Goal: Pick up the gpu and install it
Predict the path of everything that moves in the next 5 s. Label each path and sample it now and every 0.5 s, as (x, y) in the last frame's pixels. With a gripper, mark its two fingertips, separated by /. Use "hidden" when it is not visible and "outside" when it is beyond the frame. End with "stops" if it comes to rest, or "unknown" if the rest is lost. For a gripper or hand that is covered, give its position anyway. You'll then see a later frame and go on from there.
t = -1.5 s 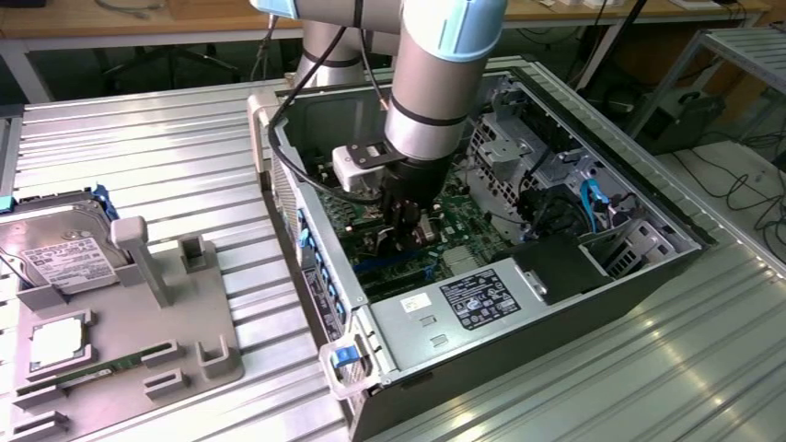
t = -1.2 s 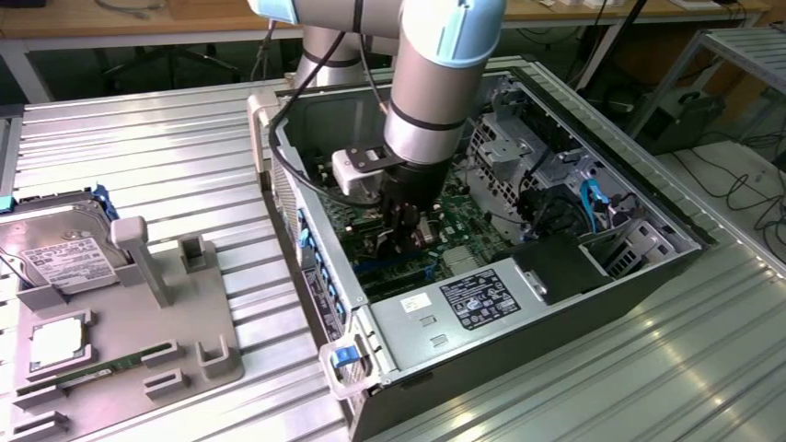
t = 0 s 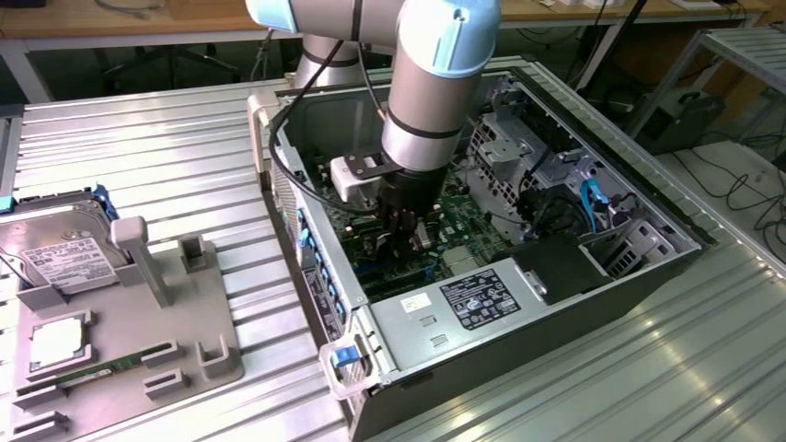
gripper: (388, 250)/(393, 260) (388, 250)/(393, 260) (387, 249)/(394, 260) (387, 245)/(396, 260) (391, 233)/(399, 248) (393, 222)/(402, 237) (396, 210)/(406, 225) (398, 203)/(408, 218) (400, 205)/(406, 216) stops

